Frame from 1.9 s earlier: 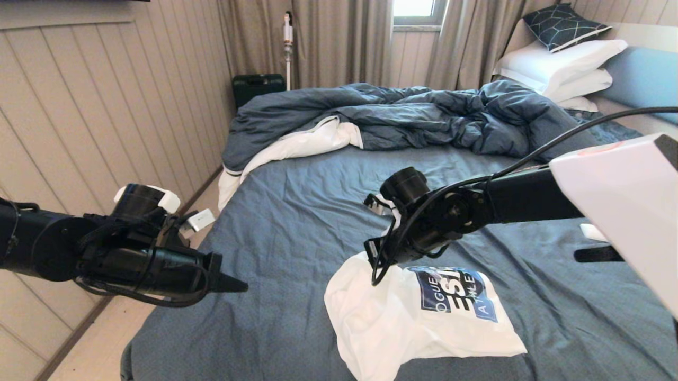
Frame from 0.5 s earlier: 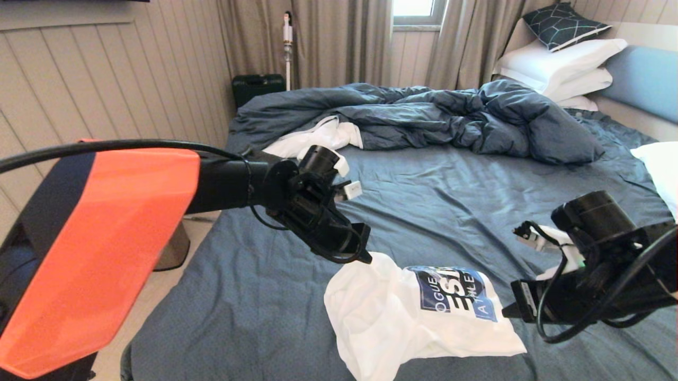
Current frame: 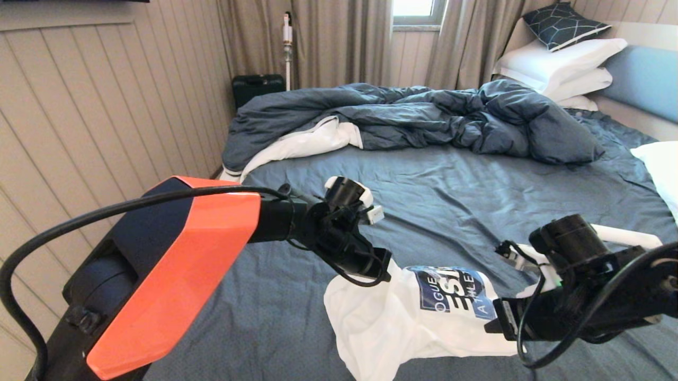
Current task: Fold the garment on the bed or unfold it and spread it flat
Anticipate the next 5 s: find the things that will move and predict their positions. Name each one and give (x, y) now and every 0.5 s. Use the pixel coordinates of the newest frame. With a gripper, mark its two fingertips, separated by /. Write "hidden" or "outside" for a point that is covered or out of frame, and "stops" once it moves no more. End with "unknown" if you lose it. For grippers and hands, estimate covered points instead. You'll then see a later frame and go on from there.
robot's left gripper: (384, 276)/(385, 276) (363, 255)/(364, 255) (347, 243)/(348, 243) (349, 254)/(351, 254) (339, 286)/(340, 286) (359, 322)/(360, 323) (366, 292)/(367, 293) (347, 290)/(348, 290) (329, 275)/(330, 275) (315, 271)/(316, 272) (313, 266)/(314, 266)
robot's right gripper: (488, 329)/(490, 329) (476, 344)/(477, 344) (495, 359)/(496, 359) (490, 320)/(492, 320) (439, 298)/(440, 298) (418, 286)/(420, 286) (420, 285)/(421, 285) (425, 291)/(426, 291) (465, 311)/(466, 311) (493, 323)/(495, 323) (482, 309)/(484, 309)

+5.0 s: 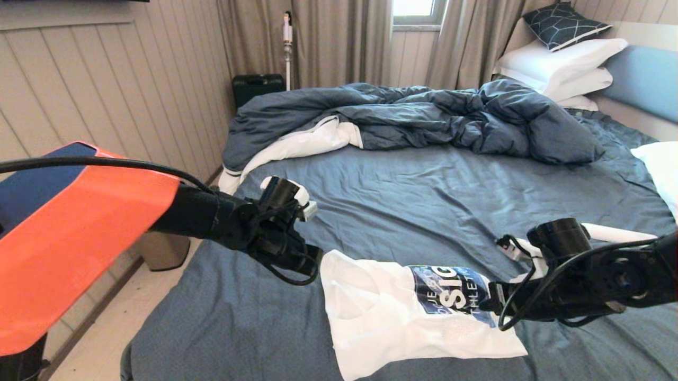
robot's left gripper: (313, 266)/(314, 266) (330, 300)/(331, 300) (345, 330)/(346, 331) (351, 331)/(352, 331) (345, 321)/(345, 321) (318, 304)/(318, 304) (319, 270)/(320, 270) (251, 214)/(252, 214) (94, 263)/(96, 263) outside outside
robot's right gripper: (482, 309)/(484, 309) (486, 308)/(488, 308) (485, 331)/(486, 331) (473, 337)/(474, 337) (486, 331)/(488, 331) (496, 333)/(497, 333) (490, 300)/(491, 300) (529, 263)/(531, 263) (661, 364)/(663, 364) outside outside

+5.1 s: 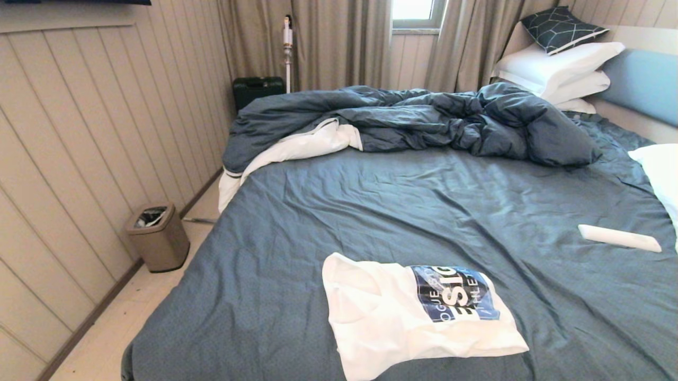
robot's left gripper: outside outside outside outside outside outside outside outside outside (0, 313)/(2, 313) (41, 380)/(42, 380)
robot's right gripper: outside outside outside outside outside outside outside outside outside outside (506, 165)/(508, 165)

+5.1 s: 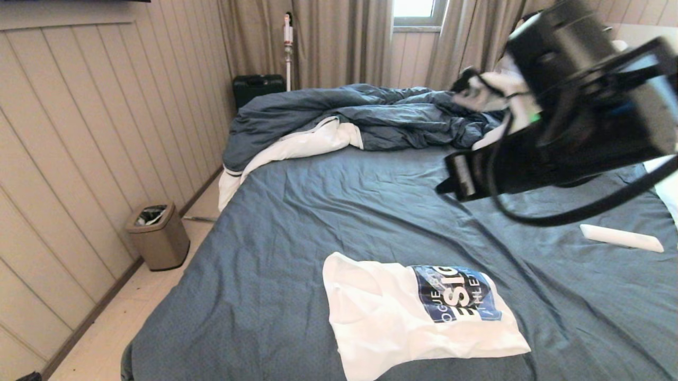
white printed T-shirt: (416, 313) (416, 313) (416, 313) (416, 313) (416, 313) (417, 313) (420, 308) (428, 301) (444, 295) stops
robot's left gripper: (35, 379)/(36, 379) (48, 348)/(49, 347) (60, 341)/(61, 341) (64, 339)/(66, 339) (64, 340)/(65, 340) (69, 341)/(71, 341) (74, 343)/(75, 342) (68, 327)/(69, 326) (82, 296)/(83, 296) (89, 292)/(90, 292) (215, 254)/(216, 254)
robot's right gripper: (439, 191)/(441, 191) (356, 298)/(375, 284) (337, 322)/(370, 294) (331, 321)/(368, 290) (333, 318)/(368, 290) (357, 303)/(360, 301) (377, 279)/(380, 278) (454, 251)/(457, 250) (520, 249)/(523, 248) stops

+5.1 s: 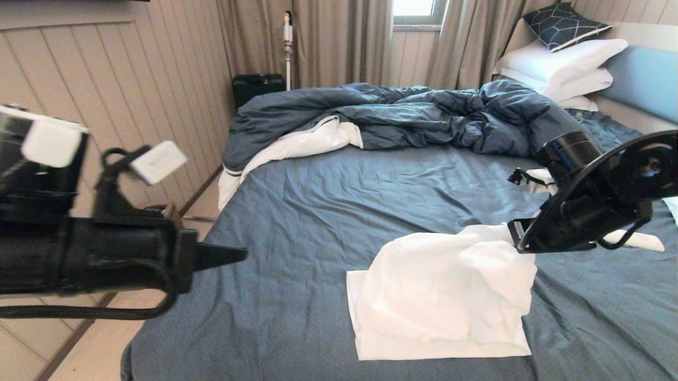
white printed T-shirt: (445, 295) (445, 295) (444, 295) (444, 296) (445, 296) (448, 296) (455, 298) (456, 301) (462, 307) (468, 313) (468, 313)
robot's left gripper: (242, 255)/(243, 255) (355, 284)/(356, 285) (390, 308)/(391, 309) (396, 315)/(397, 316) (395, 304)/(396, 304) (385, 300)/(386, 300) (383, 302)/(384, 302) (384, 300)/(385, 300) (385, 297)/(386, 298) stops
robot's right gripper: (518, 250)/(521, 250) (515, 252)/(519, 252) (513, 252)/(517, 252) (515, 255)/(518, 255) (516, 257)/(519, 257) (528, 258)/(531, 258) (539, 260)/(542, 260) (545, 262)/(551, 262) (530, 267)/(567, 266) (530, 293)/(577, 296) (549, 326)/(602, 328)

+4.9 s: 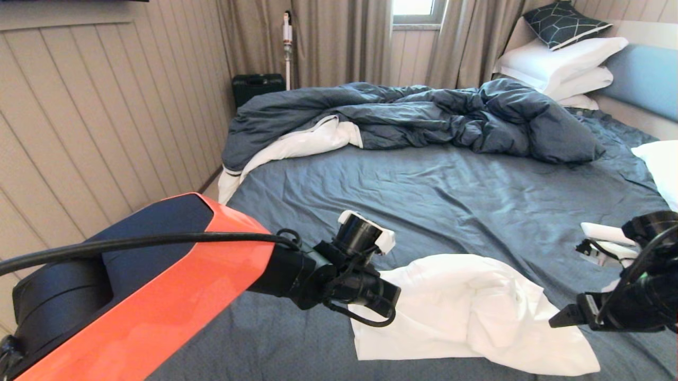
white printed T-shirt: (468, 313) (468, 313) (468, 313) (474, 312) (484, 311) (508, 308) (515, 303) (512, 305) (509, 308) stops
robot's left gripper: (386, 292)/(387, 293) (384, 293)/(385, 293) (383, 292)/(384, 292) (383, 292)/(384, 293) (383, 291)/(384, 292) (381, 292)/(382, 293) (381, 283)/(382, 283) (375, 269)/(376, 270) (366, 269)/(366, 269) (344, 278)/(345, 278) (343, 282)/(344, 283)
robot's right gripper: (548, 325)/(601, 326) (544, 331)/(597, 332) (538, 337)/(575, 337) (559, 328)/(561, 328) (599, 312)/(601, 312) (649, 283)/(652, 284) (669, 262)/(671, 262) (672, 275)/(674, 276) (660, 278)/outside (656, 266)/outside (618, 248)/(620, 248)

